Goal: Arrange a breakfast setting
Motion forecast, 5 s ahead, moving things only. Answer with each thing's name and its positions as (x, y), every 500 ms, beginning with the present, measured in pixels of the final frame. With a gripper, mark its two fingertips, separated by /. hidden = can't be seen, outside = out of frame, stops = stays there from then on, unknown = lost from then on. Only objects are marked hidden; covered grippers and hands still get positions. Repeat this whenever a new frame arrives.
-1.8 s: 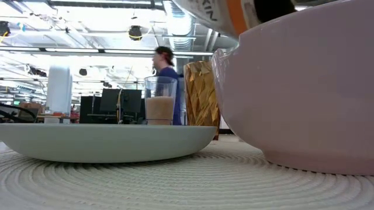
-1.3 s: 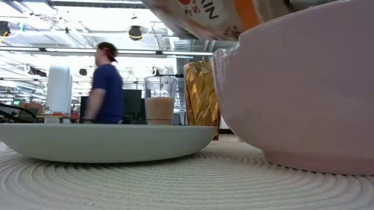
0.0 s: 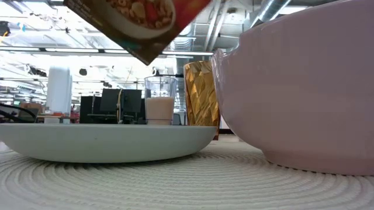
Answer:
orange Pumpkin O's cereal box: (151, 3) (134, 7) (117, 12) (104, 21) (98, 38) (93, 56) (89, 66) (87, 73) stops
robot's left gripper: outside outside outside (83, 7)/(86, 6) (81, 29)/(87, 29) (78, 48)/(84, 47) (76, 60)/(83, 60) (74, 71)/(82, 71) (73, 73)/(85, 72) stops

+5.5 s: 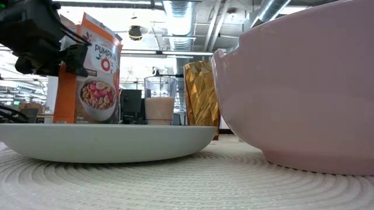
robot's left gripper: (73, 76)/(86, 75) (73, 74)/(86, 74) (73, 74)/(87, 73) (71, 75)/(89, 74) (73, 54)/(89, 52) (76, 32)/(90, 28) (78, 12)/(89, 3) outside outside outside outside
robot's right gripper: (283, 70)/(283, 70) (283, 70)/(283, 70) (283, 70)/(283, 70) (283, 70)/(283, 70) (283, 70)/(283, 70) (283, 70)/(283, 70) (283, 70)/(283, 70) (283, 70)/(283, 70) (283, 70)/(283, 70) (283, 65)/(283, 67) (283, 60)/(283, 65)

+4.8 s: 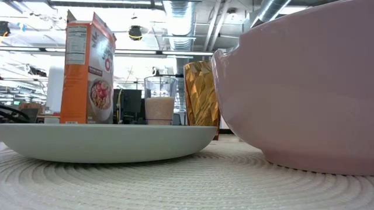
robot's right gripper: (283, 62)/(283, 65) (285, 49)/(283, 56) outside outside outside/(252, 10) (228, 33)/(232, 46) (226, 49)/(232, 60) (220, 64)/(226, 73) (218, 65)/(224, 74) (216, 63)/(219, 68) (215, 61)/(216, 63)

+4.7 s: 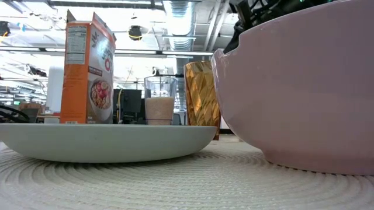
robot's right gripper: (216, 63)/(218, 67) (213, 56)/(213, 58) (210, 35)/(211, 37) (229, 0)/(229, 2) outside outside outside outside outside stops

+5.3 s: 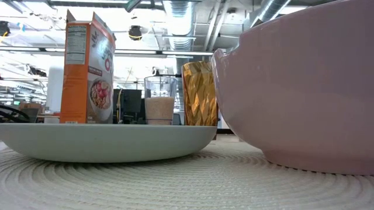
metal spoon with green handle: (136, 1) (130, 6) (102, 17) (70, 17) (44, 20) (27, 42) (17, 62) (17, 78) (18, 98) (17, 114) (12, 122)
robot's left gripper: outside (135, 10)/(134, 10) (98, 25)/(98, 24) (63, 27)/(63, 27) (33, 28)/(33, 27) (12, 37)/(12, 37) outside outside outside outside outside

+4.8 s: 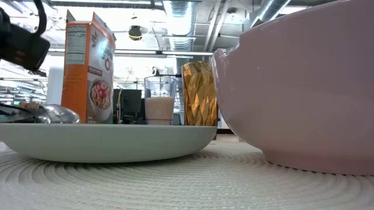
metal spoon with green handle: (15, 118) (9, 128) hidden hidden hidden hidden hidden hidden hidden hidden hidden

